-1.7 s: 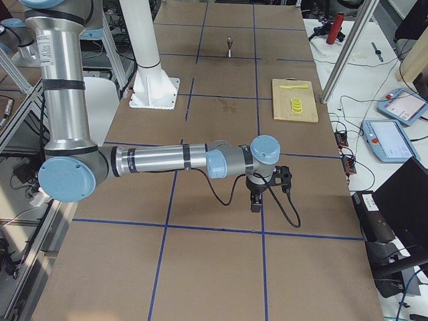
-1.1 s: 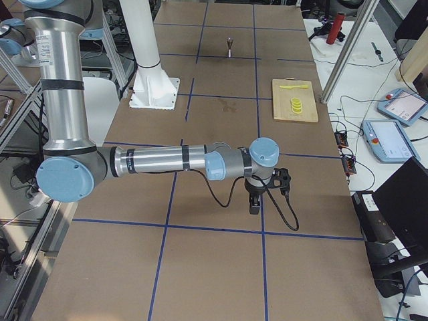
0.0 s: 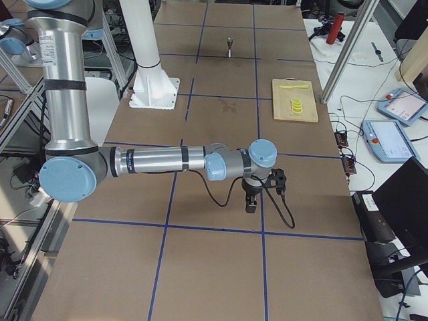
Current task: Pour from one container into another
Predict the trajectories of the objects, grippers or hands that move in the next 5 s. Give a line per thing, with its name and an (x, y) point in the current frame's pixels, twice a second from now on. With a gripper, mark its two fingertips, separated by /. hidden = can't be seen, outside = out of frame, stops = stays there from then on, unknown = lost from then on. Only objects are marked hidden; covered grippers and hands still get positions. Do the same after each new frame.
robot's left gripper: outside/(236, 2) (243, 6)/(239, 9) (241, 18)/(237, 21) (235, 25)/(230, 28) (227, 31)/(224, 36) (223, 33)/(221, 38) (221, 36)/(220, 42) (221, 41)/(220, 47) (223, 44)/(223, 51) (225, 45)/(225, 52) (226, 46)/(225, 54)
robot's right gripper: (247, 188)/(248, 209) (247, 187)/(249, 208) (246, 184)/(247, 205) (244, 182)/(246, 202) (244, 182)/(246, 201) (245, 181)/(247, 201) (246, 180)/(249, 200) (248, 178)/(250, 198) stops

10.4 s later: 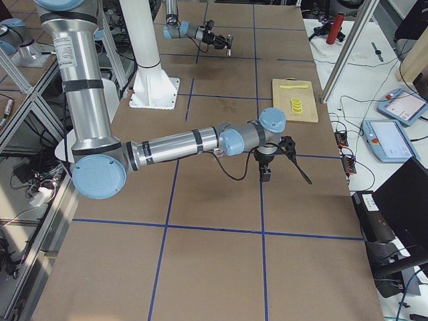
steel jigger: (229, 45) (229, 49) (228, 53) (228, 55) stops
robot's left gripper: (229, 48)/(228, 50) (229, 51)/(229, 53) (229, 55)/(228, 58) (228, 59)/(227, 61) stops
robot's right gripper: (257, 161)/(262, 180) (258, 156)/(261, 174) (254, 143)/(257, 160) (237, 129)/(238, 145) (224, 124)/(222, 139) (219, 126)/(215, 139) (215, 131)/(211, 145) (215, 139)/(213, 153) (217, 140)/(215, 153) (217, 142)/(215, 155) (217, 144)/(215, 157)

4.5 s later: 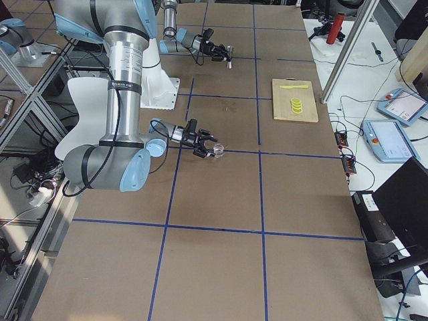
small clear glass cup: (218, 150) (218, 150) (218, 150) (218, 150) (218, 150) (218, 150) (218, 150) (219, 148) (222, 136) (221, 122) (220, 108)
robot's right gripper: (217, 142)/(215, 155) (217, 144)/(215, 157) (217, 144)/(215, 157) (218, 145)/(216, 157) (219, 146)/(217, 158) (220, 147)/(218, 158) (221, 150)/(219, 157) (222, 148)/(221, 155) (224, 136)/(223, 143) (225, 128)/(224, 135) (225, 116)/(225, 122)

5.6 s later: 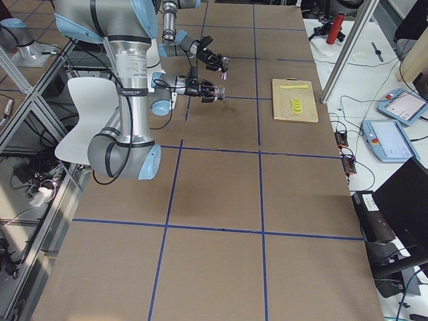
steel jigger: (225, 68) (219, 71) (213, 74) (212, 75) (211, 76) stops
small clear glass cup: (219, 92) (215, 81) (212, 69) (210, 66) (208, 64) (207, 63) (207, 62) (208, 62) (210, 64) stops
robot's left gripper: (226, 71)/(224, 73) (223, 78)/(221, 79) (215, 80)/(212, 81) (212, 80)/(209, 81) (212, 80)/(209, 81) (212, 81)/(209, 82) stops
robot's right gripper: (221, 93)/(222, 99) (216, 78)/(217, 84) (211, 69)/(213, 75) (210, 67)/(211, 72) (208, 67)/(210, 72) (207, 65)/(209, 70) (208, 62)/(210, 67) (210, 63)/(211, 67) (211, 65)/(213, 69) (212, 68)/(214, 70) (213, 70)/(215, 71)

